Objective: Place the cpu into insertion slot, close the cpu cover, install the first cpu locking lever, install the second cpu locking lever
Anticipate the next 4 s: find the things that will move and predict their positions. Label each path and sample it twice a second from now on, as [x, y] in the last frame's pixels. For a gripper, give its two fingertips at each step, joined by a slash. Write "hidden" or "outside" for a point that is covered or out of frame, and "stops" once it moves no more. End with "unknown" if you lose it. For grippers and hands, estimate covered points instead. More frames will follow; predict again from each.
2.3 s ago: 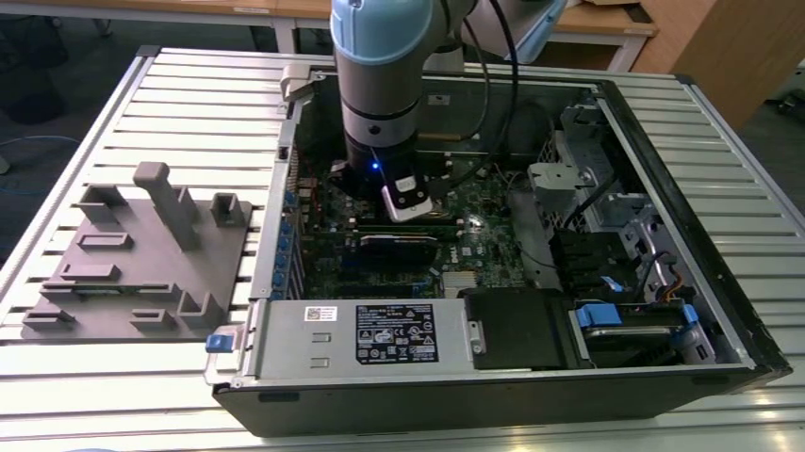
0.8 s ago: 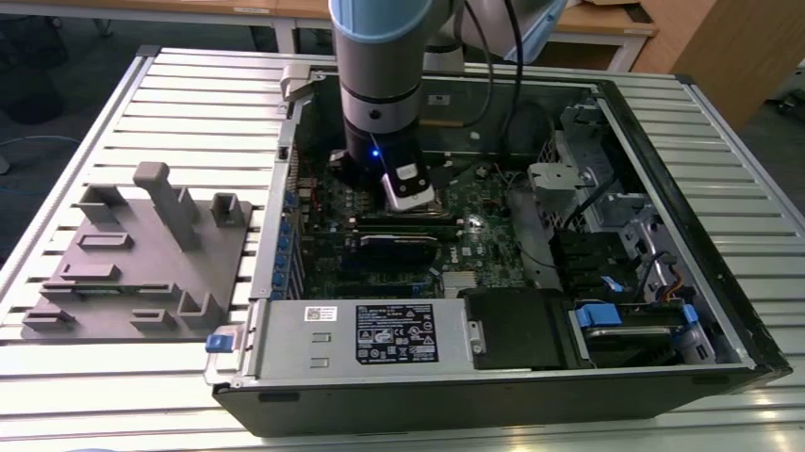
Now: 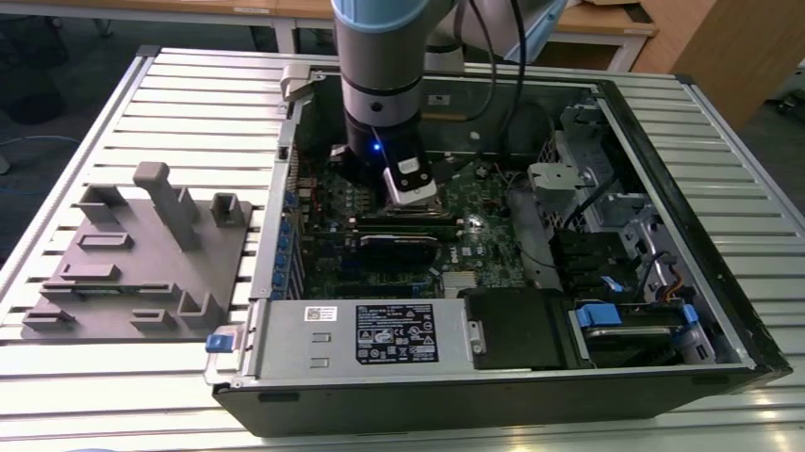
gripper: [381, 204]/[381, 204] [387, 202]/[387, 202] [394, 200]/[394, 200] [400, 198]/[400, 198] [402, 194]/[402, 194] [405, 192]/[404, 192] [409, 193]/[408, 193] stops

